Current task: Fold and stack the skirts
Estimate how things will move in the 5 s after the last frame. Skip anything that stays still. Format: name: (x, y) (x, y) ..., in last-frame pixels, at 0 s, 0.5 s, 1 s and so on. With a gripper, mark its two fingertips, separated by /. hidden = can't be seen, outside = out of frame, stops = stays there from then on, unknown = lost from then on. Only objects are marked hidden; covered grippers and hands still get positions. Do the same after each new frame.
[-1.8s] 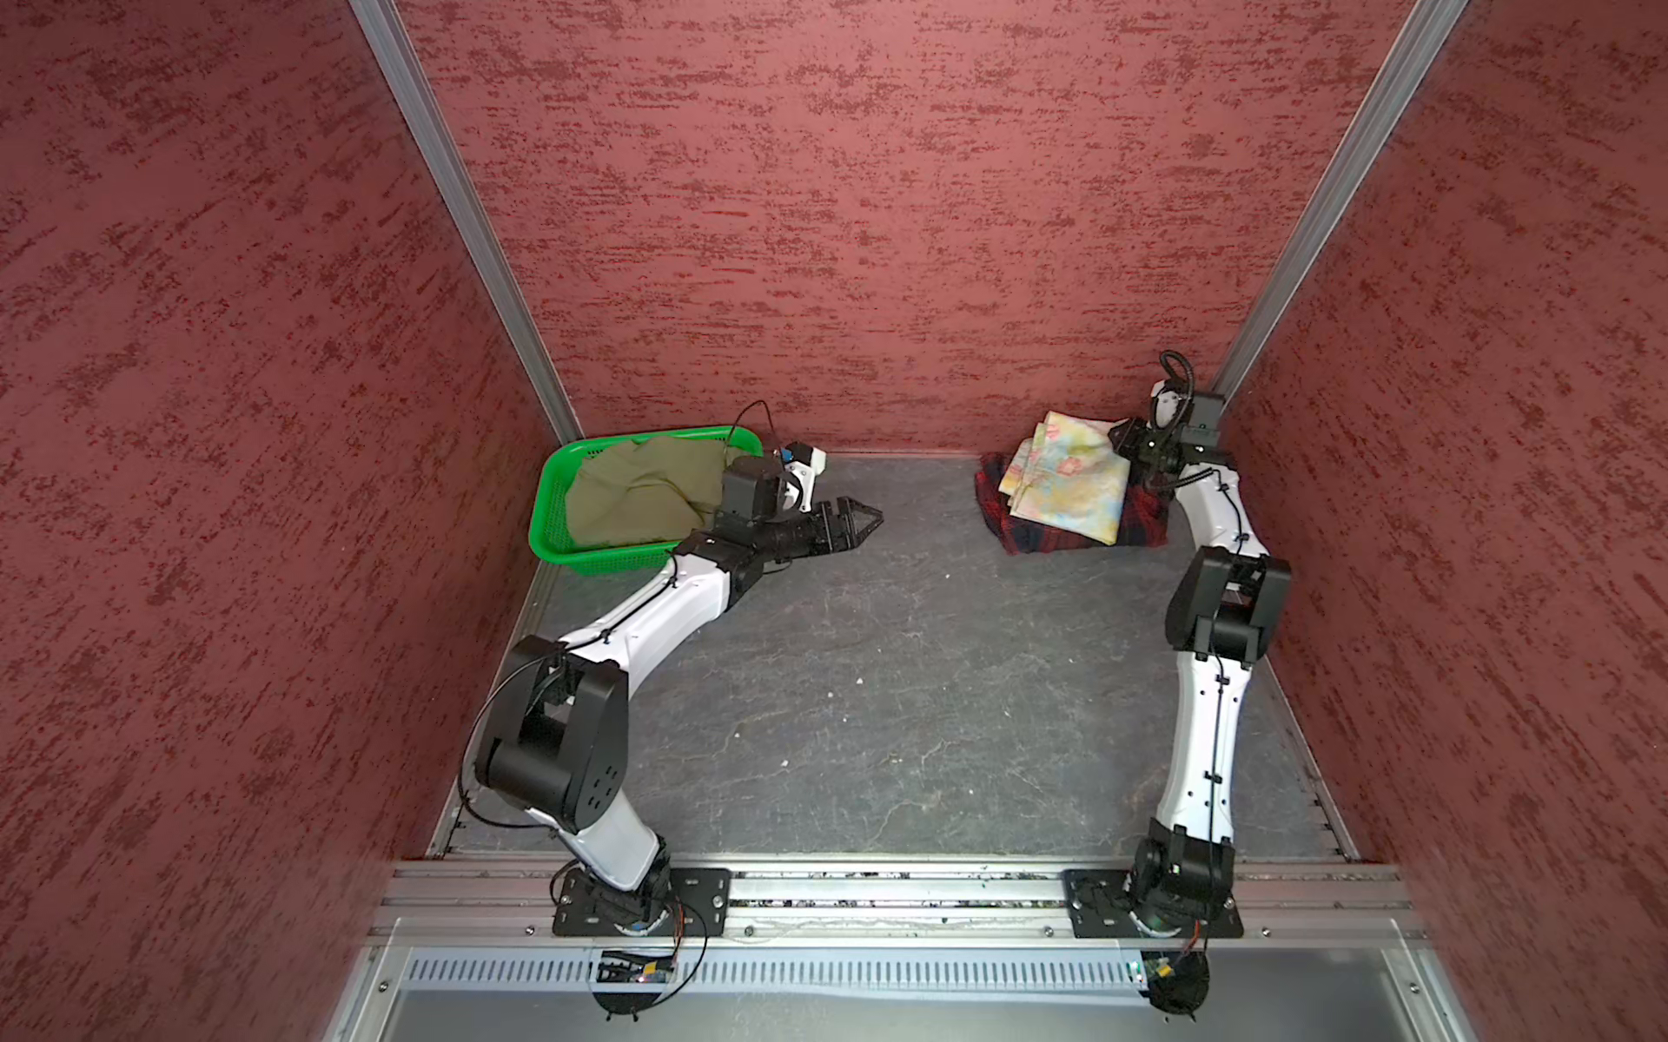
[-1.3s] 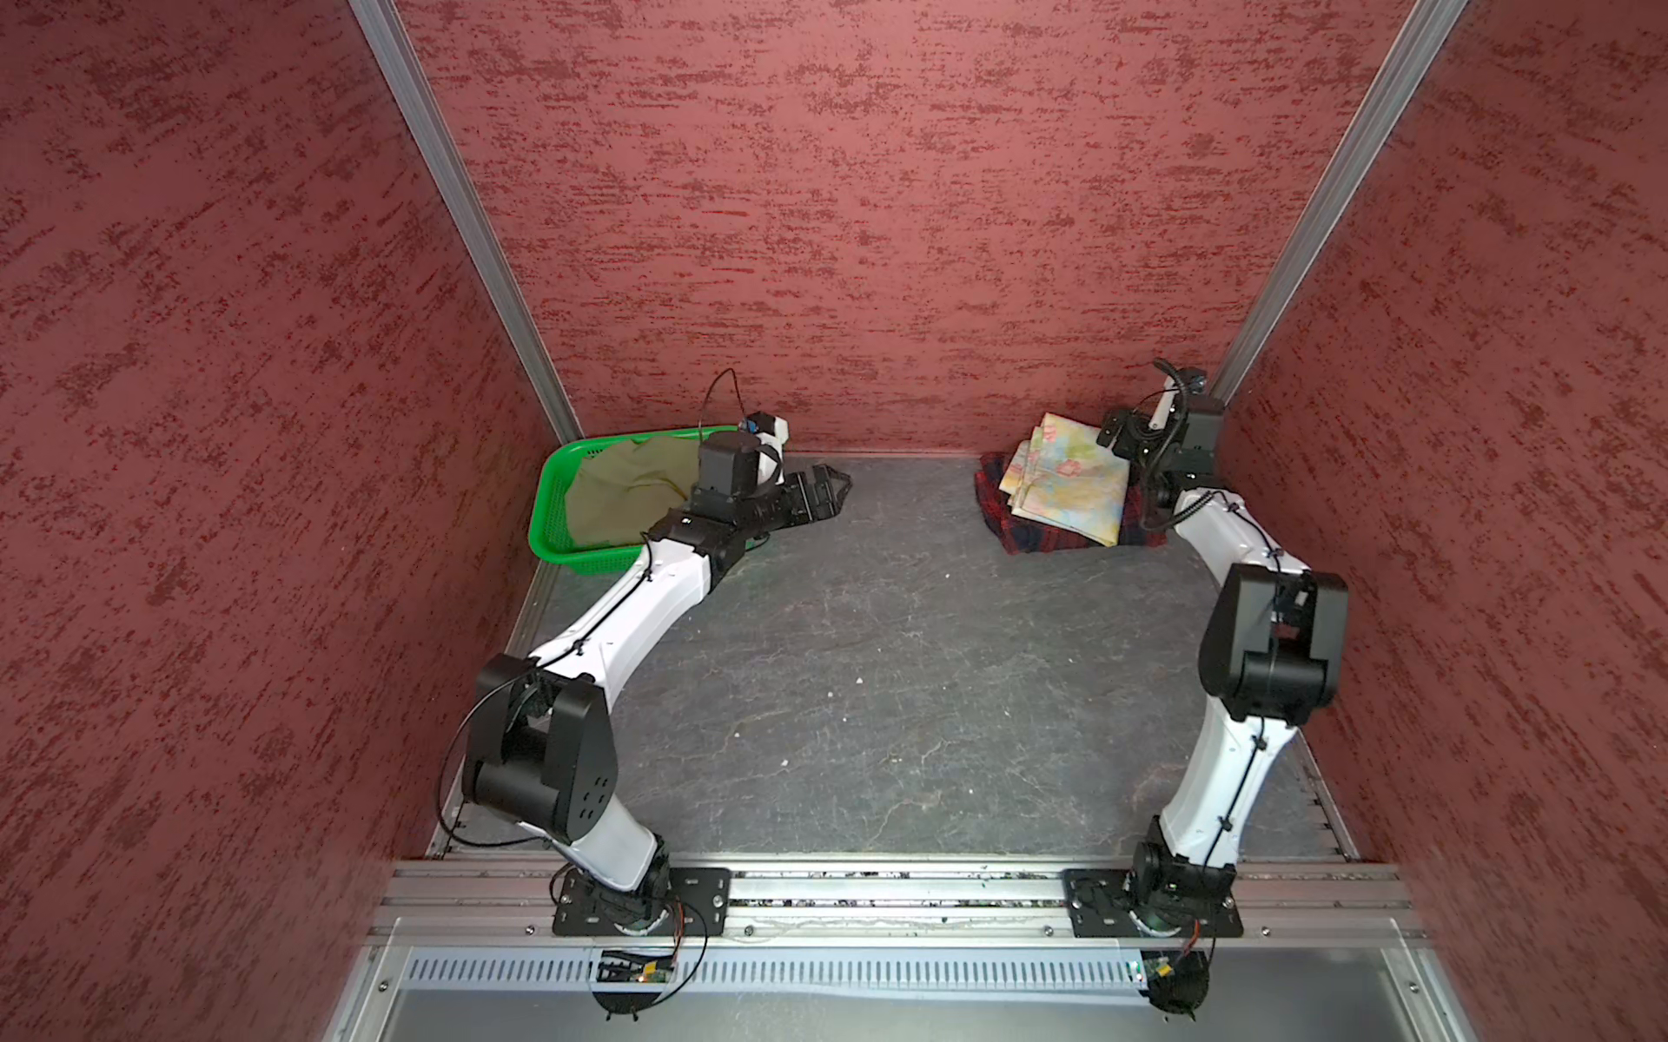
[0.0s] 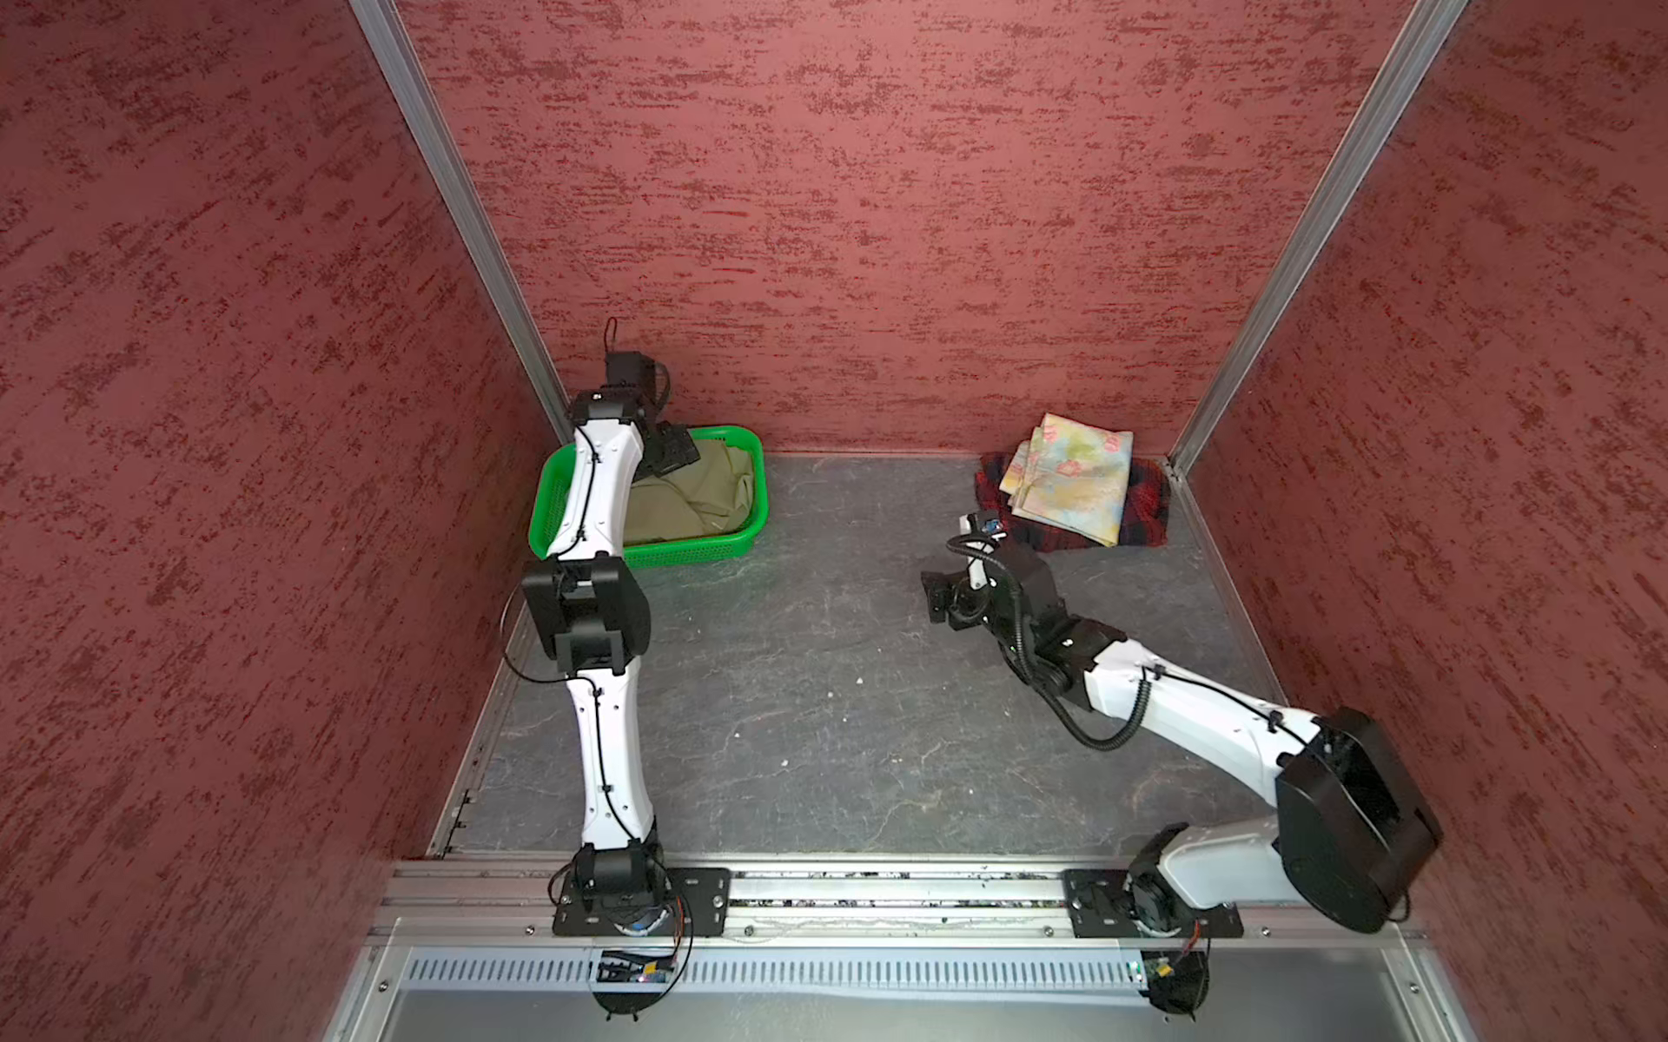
olive green skirt: (657, 492) (657, 492) (668, 488) (678, 482) (748, 461) (878, 615) (886, 659) (886, 656) (884, 654) (888, 642) (879, 630)
robot's left gripper: (628, 483)/(682, 460) (682, 500)/(729, 479) (734, 506)/(751, 494) (715, 437)/(716, 436) (737, 357)/(738, 357) (856, 461)/(856, 461) (858, 536)/(913, 542) (925, 661)/(965, 709) (954, 662)/(955, 663) (946, 503)/(948, 503) (911, 471)/(912, 472)
robot's right gripper: (925, 575)/(982, 563) (917, 583)/(973, 570) (919, 589)/(974, 575) (925, 575)/(982, 565) (994, 518)/(1053, 530) (1071, 517)/(1133, 540) (1052, 598)/(1114, 617) (1075, 626)/(1134, 658) (1085, 639)/(1143, 673) (1039, 627)/(1089, 648) (988, 632)/(1026, 633)

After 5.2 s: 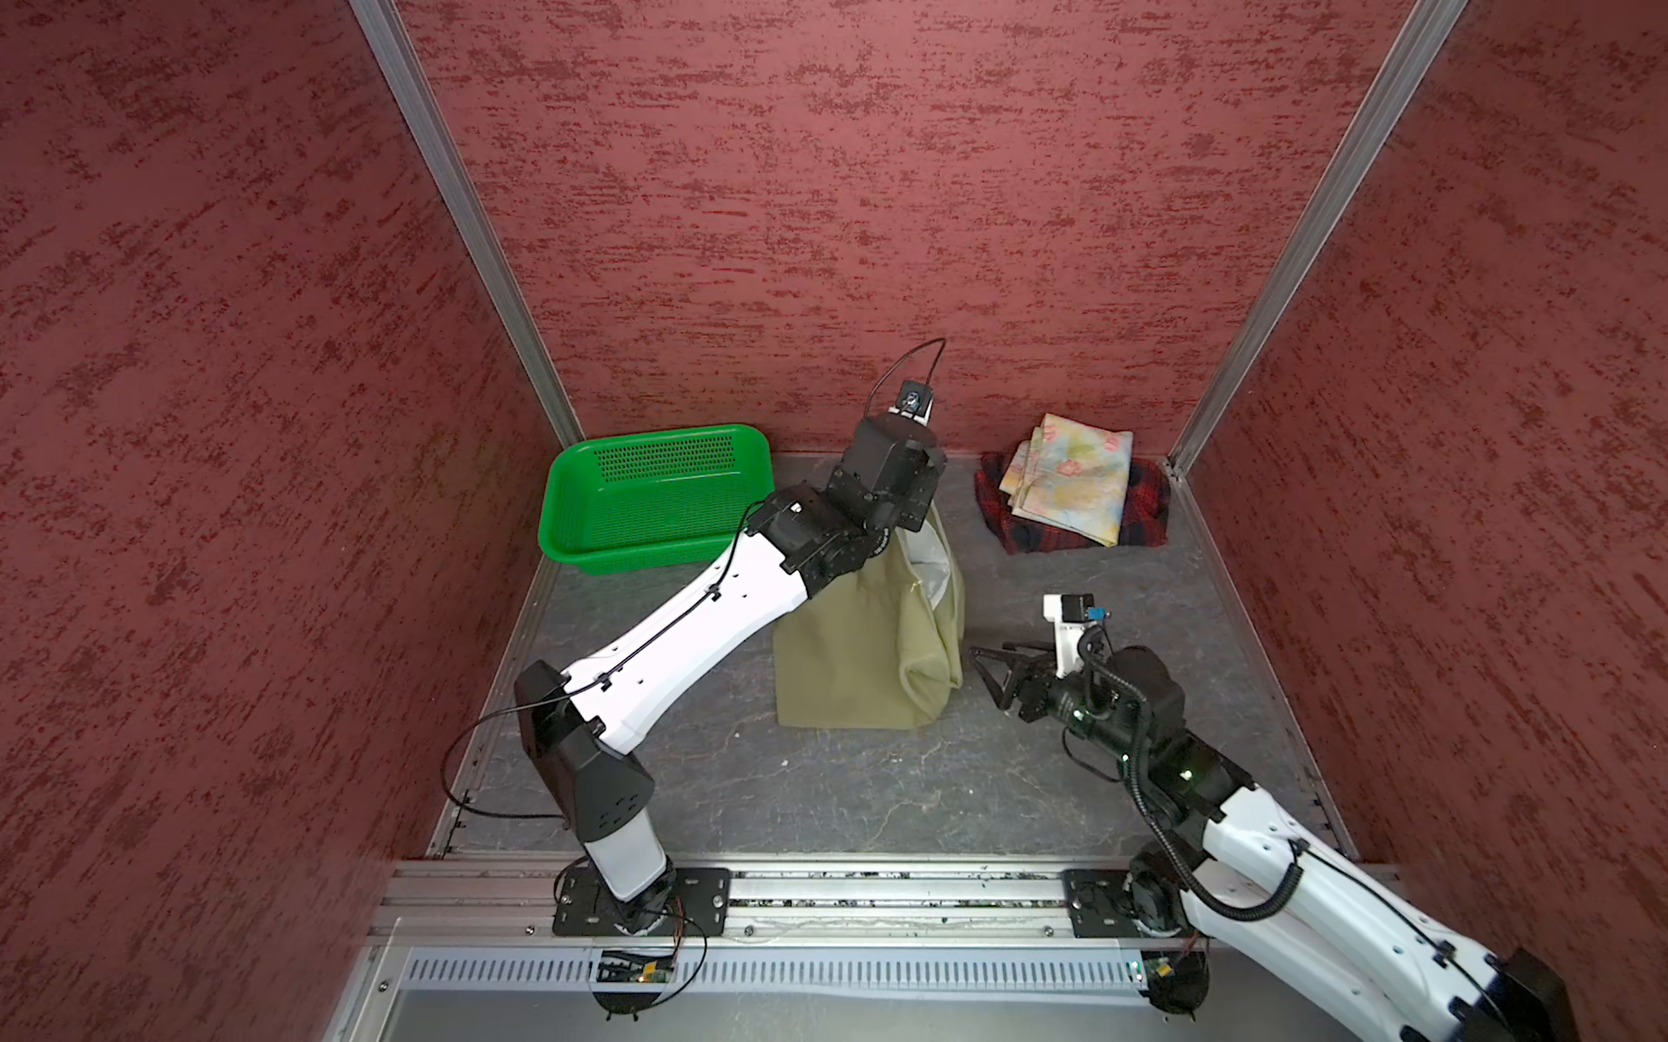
olive green skirt: (873, 625) (867, 614) (863, 604) (946, 570) (923, 589) (915, 620) (910, 599) (910, 597) (910, 597) (911, 606) (912, 642)
robot's left gripper: (899, 460)/(900, 461) (888, 440)/(890, 440) (890, 444)/(891, 445) (854, 414)/(855, 414) (834, 430)/(836, 431) (793, 482)/(852, 478) (774, 536)/(840, 534) (740, 659)/(798, 653) (751, 661)/(778, 656) (769, 655)/(769, 655) (780, 720)/(780, 720)
robot's right gripper: (969, 653)/(1001, 644) (944, 690)/(976, 664) (921, 636)/(931, 628) (1012, 545)/(1014, 544) (1056, 510)/(1059, 510) (999, 507)/(1037, 514) (1031, 541)/(1081, 561) (1027, 646)/(1070, 673) (1028, 668)/(1057, 687) (1051, 670)/(1053, 671) (1061, 685)/(1063, 686)

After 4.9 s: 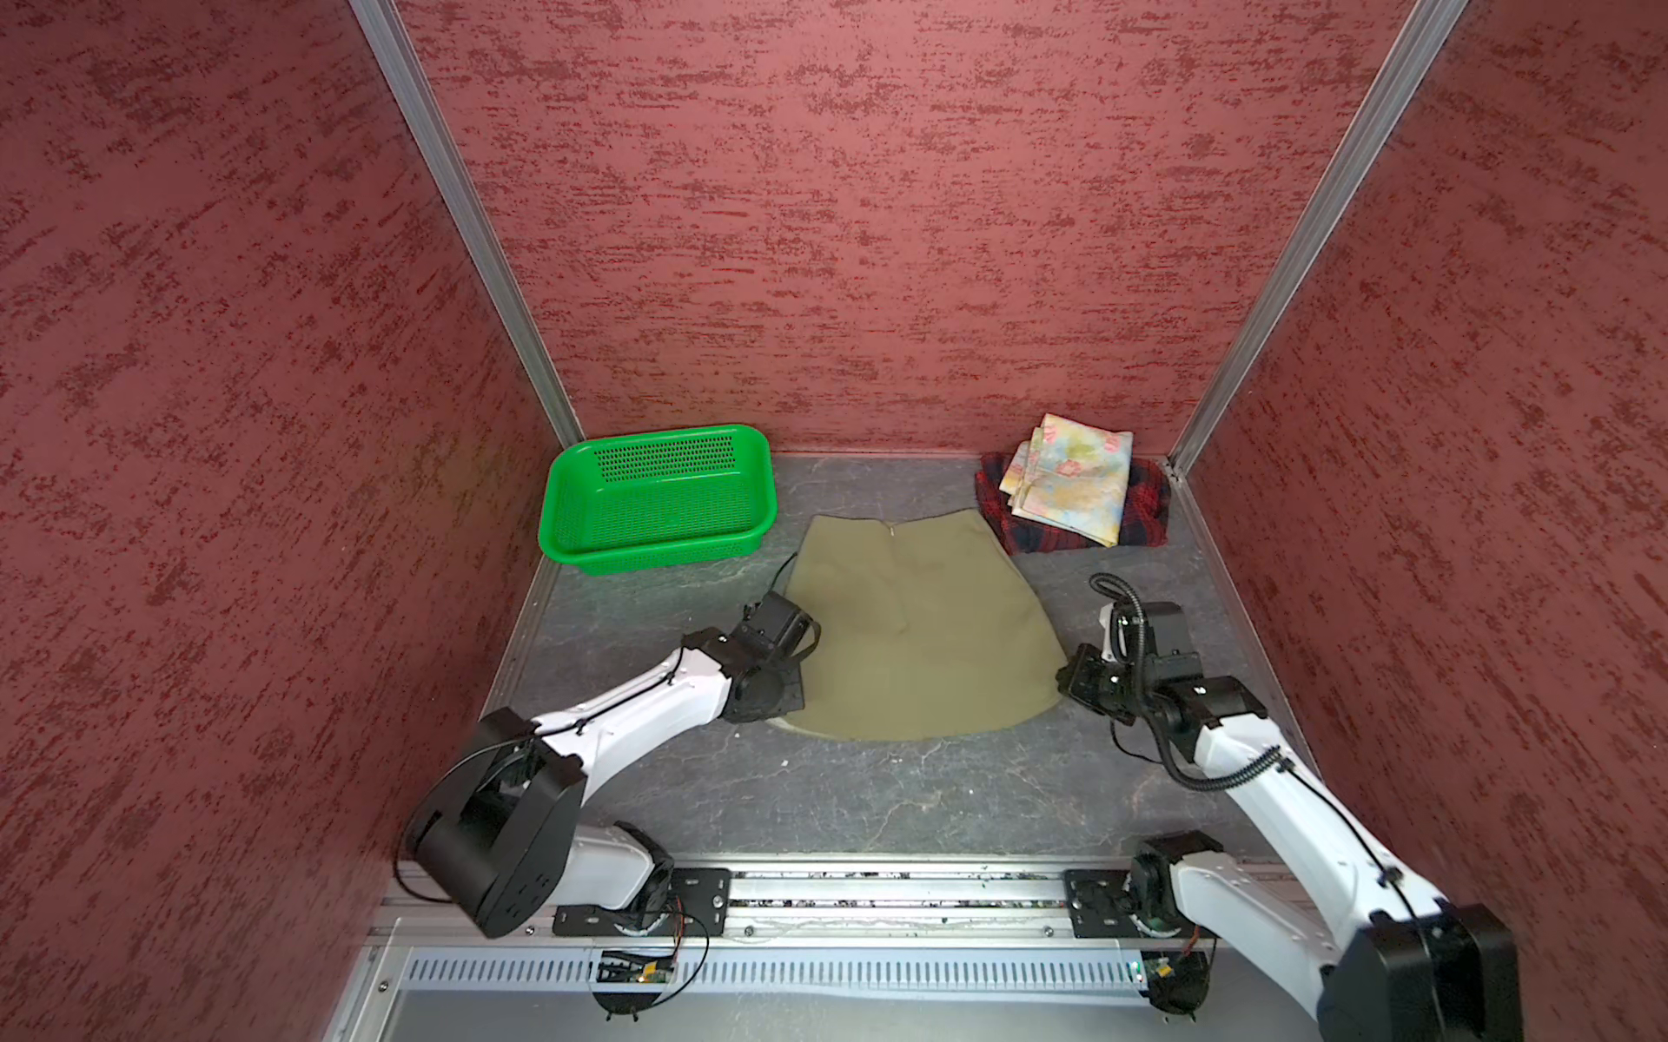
olive green skirt: (915, 630) (904, 672) (887, 670) (857, 672) (838, 679) (837, 680) (839, 680) (855, 678) (889, 672) stops
robot's left gripper: (778, 700)/(778, 700) (743, 751)/(786, 741) (754, 686)/(777, 677) (782, 675)/(782, 675) (786, 672)/(787, 672) (759, 682)/(770, 672) (752, 695)/(769, 682) (811, 712)/(819, 708) (815, 705)/(861, 687) (791, 612)/(837, 603) (791, 625)/(831, 623)
robot's right gripper: (1059, 675)/(1060, 676) (1053, 707)/(1055, 707) (1021, 671)/(1023, 672) (881, 676)/(883, 675) (792, 712)/(794, 711) (761, 711)/(795, 699) (896, 633)/(930, 640) (894, 622)/(926, 630) (886, 540)/(936, 541) (950, 636)/(1003, 647) (941, 665)/(995, 678)

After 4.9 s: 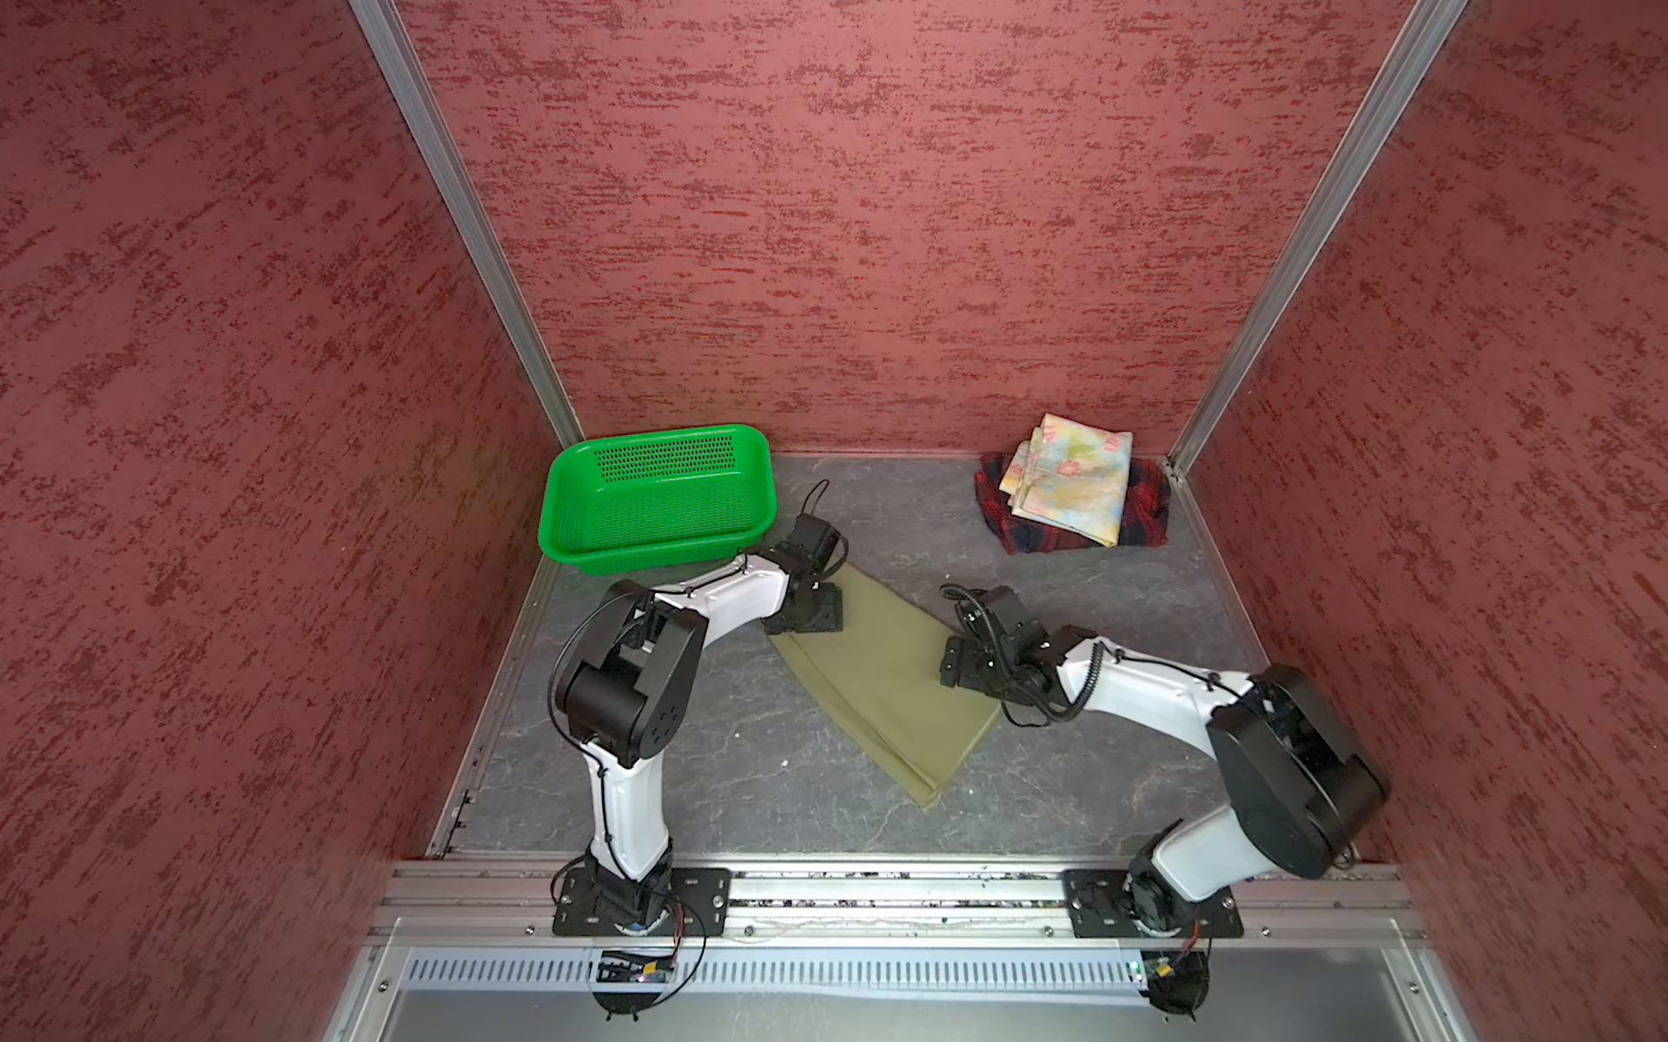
olive green skirt: (886, 675) (912, 654) stops
robot's left gripper: (791, 621)/(833, 620) (804, 662)/(845, 654) (793, 625)/(833, 609) (757, 657)/(789, 641) (761, 649)/(786, 636) (777, 640)/(787, 635) (784, 644)/(787, 642) (788, 619)/(789, 619) (781, 601)/(781, 601) (772, 649)/(772, 649) (748, 652)/(789, 633)
robot's right gripper: (944, 666)/(997, 680) (946, 600)/(999, 611) (962, 541)/(1015, 549) (1005, 665)/(1051, 688) (1005, 671)/(1031, 685) (1010, 674)/(1030, 685) (1021, 684)/(1029, 688) (1036, 660)/(1037, 661) (1052, 638)/(1054, 638) (1058, 689)/(1060, 689) (1033, 656)/(1077, 677)

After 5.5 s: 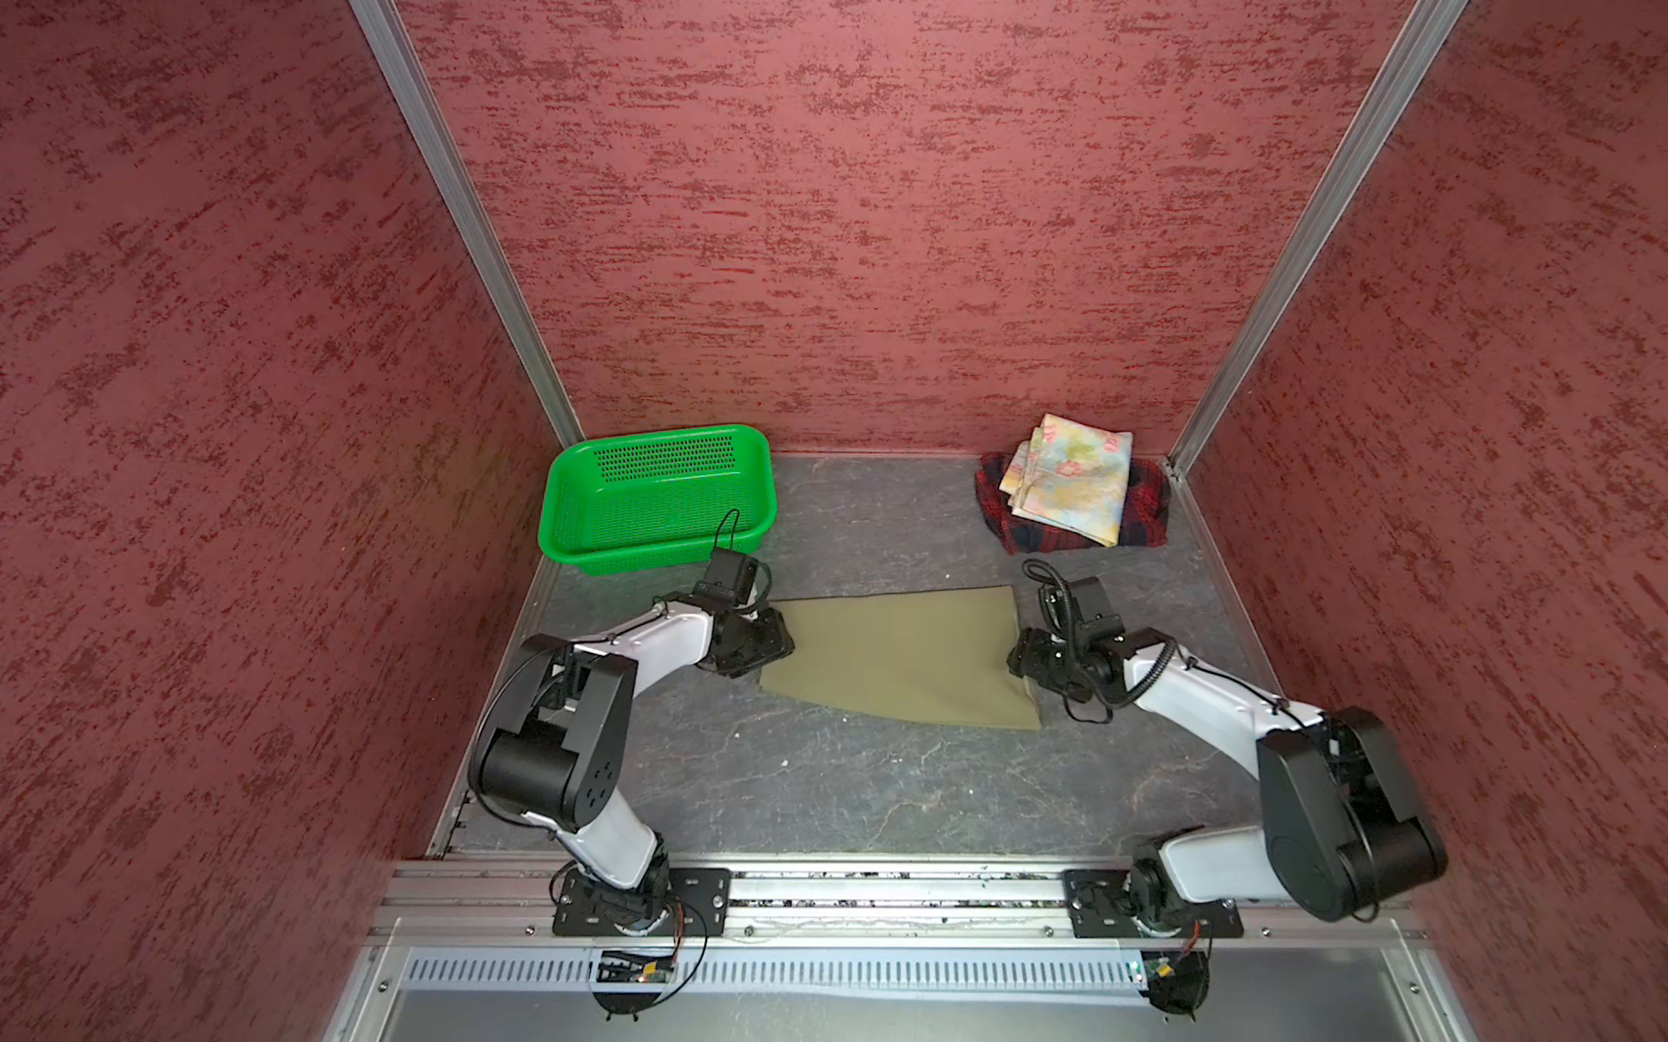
olive green skirt: (907, 656) (902, 654) (910, 646) (933, 656) (943, 663) stops
robot's left gripper: (762, 660)/(793, 647) (777, 639)/(779, 638) (808, 596)/(810, 596) (925, 604)/(927, 604) (966, 638)/(968, 638) (980, 652)/(991, 653) (927, 588)/(985, 580) (862, 630)/(919, 623) (900, 630)/(953, 640) (949, 672)/(986, 707) (965, 676)/(991, 709)
robot's right gripper: (1011, 659)/(1048, 675) (1004, 656)/(1042, 672) (990, 652)/(1012, 663) (978, 650)/(987, 655) (978, 653)/(987, 660) (987, 650)/(995, 658) (1001, 639)/(1022, 659) (1033, 634)/(1062, 656) (1020, 641)/(1046, 656) (1008, 660)/(1030, 676) (1006, 661)/(1024, 679)

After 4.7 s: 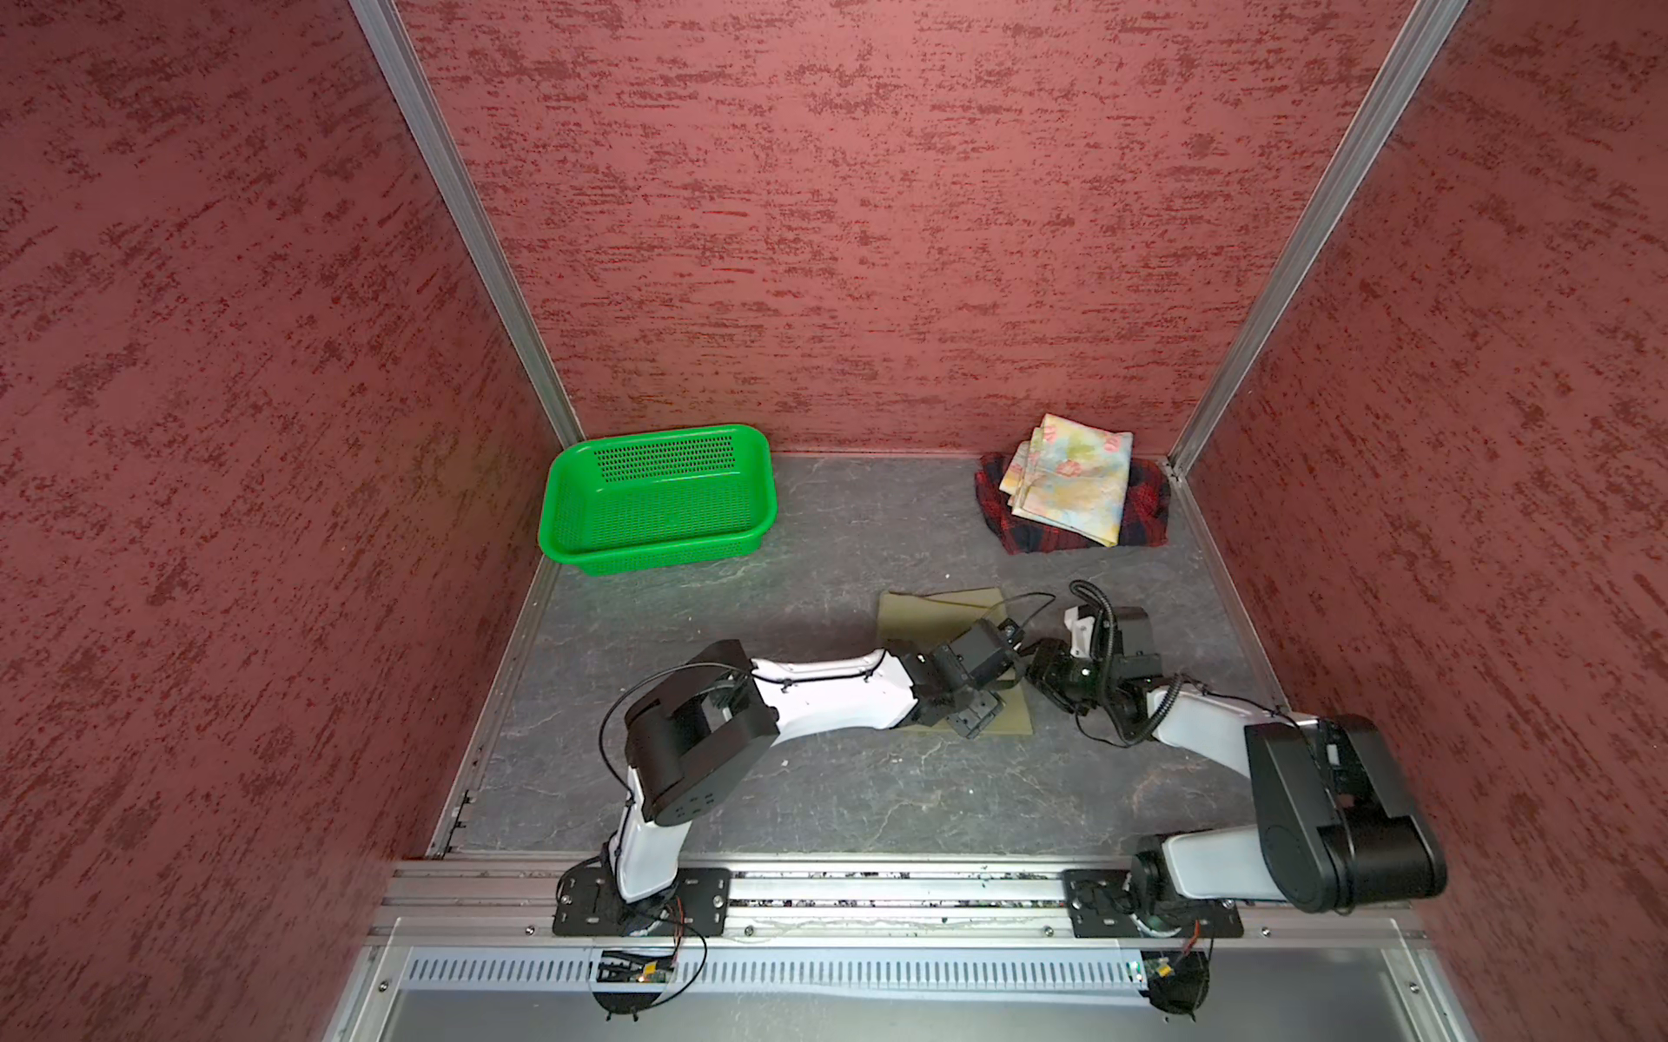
robot's left gripper: (954, 671)/(986, 705) (977, 678)/(998, 706) (989, 688)/(994, 696) (990, 679)/(991, 680) (968, 674)/(994, 712) (981, 676)/(1002, 706) (988, 689)/(995, 700) (987, 687)/(994, 696) (997, 687)/(1004, 697) (988, 687)/(989, 688) (989, 663)/(990, 664)

